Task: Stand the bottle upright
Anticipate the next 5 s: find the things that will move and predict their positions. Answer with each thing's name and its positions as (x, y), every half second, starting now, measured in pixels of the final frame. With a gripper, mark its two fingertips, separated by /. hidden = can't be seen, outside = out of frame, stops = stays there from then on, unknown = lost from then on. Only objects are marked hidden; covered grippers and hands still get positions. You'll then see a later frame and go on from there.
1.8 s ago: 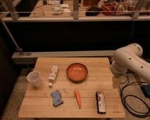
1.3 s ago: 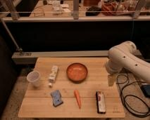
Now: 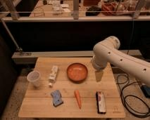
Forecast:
robot's right gripper: (98, 80)/(92, 63) (93, 78)/(85, 63) (88, 78)/(80, 63) (84, 77)/(75, 63) (78, 77)/(68, 63) (74, 76)/(64, 64) (73, 76)/(61, 64) (70, 76)/(59, 65) (69, 76)/(57, 66) (67, 75)/(55, 66) (65, 75)/(53, 67)

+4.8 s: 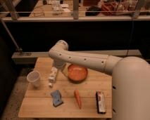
robot's right gripper: (66, 75)/(54, 67) (65, 75)/(52, 67) (63, 75)/(50, 68) (61, 76)/(48, 69) (60, 78)/(48, 71) (59, 80)/(48, 72) (60, 80)/(48, 73) (58, 80)/(49, 74) (55, 78)/(53, 76) (53, 76)/(52, 75) (53, 75)/(52, 74)

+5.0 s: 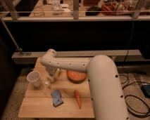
small clear bottle with white cap: (53, 75) (52, 74) (52, 74) (51, 75) (50, 75) (49, 74) (48, 74) (49, 74) (51, 74) (51, 73) (51, 71)
robot's right gripper: (53, 75)/(52, 74) (53, 74)/(52, 74) (52, 74)/(52, 74) (52, 74)/(51, 74) (51, 75)/(50, 74) (50, 74)/(49, 74) (48, 73)/(47, 73) (47, 73)/(46, 73) (54, 76)/(53, 76) (53, 72)/(52, 71) (50, 63)/(49, 62)

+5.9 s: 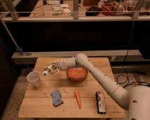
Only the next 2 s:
small clear bottle with white cap: (52, 69) (51, 68) (50, 64) (52, 66) (50, 70)
robot's right gripper: (50, 67)/(49, 66) (49, 67)/(49, 66) (50, 63)/(50, 61) (51, 64)/(51, 63) (50, 68)/(50, 67)

